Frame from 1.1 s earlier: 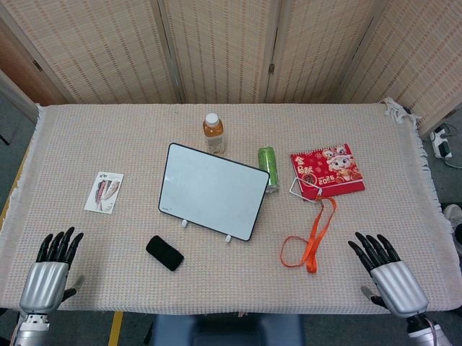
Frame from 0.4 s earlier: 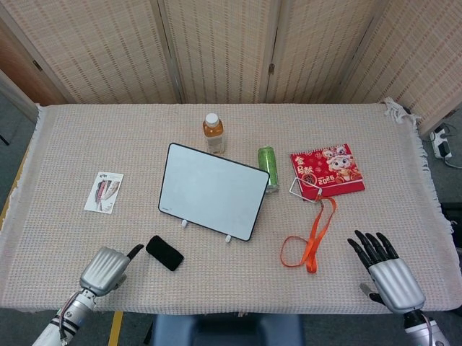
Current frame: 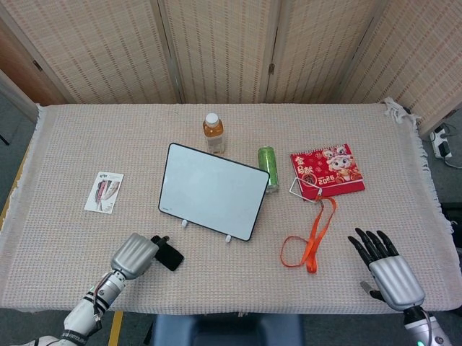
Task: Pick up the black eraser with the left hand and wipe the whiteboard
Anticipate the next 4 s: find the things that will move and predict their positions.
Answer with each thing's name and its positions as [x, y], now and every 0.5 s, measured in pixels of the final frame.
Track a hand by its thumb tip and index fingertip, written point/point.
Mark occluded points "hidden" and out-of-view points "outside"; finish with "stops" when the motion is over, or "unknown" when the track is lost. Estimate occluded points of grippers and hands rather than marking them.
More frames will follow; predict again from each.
black eraser: [165, 253] [165, 253] [167, 252] [170, 226] [181, 203] [189, 196] [193, 195] stops
left robot hand: [149, 265]/[168, 238] [157, 259]/[172, 241] [160, 257]/[174, 239] [164, 233]/[171, 215] [175, 212]/[179, 195] [183, 207]/[188, 189] [188, 206]/[193, 187] [190, 208]/[196, 185] [189, 213]/[198, 178]

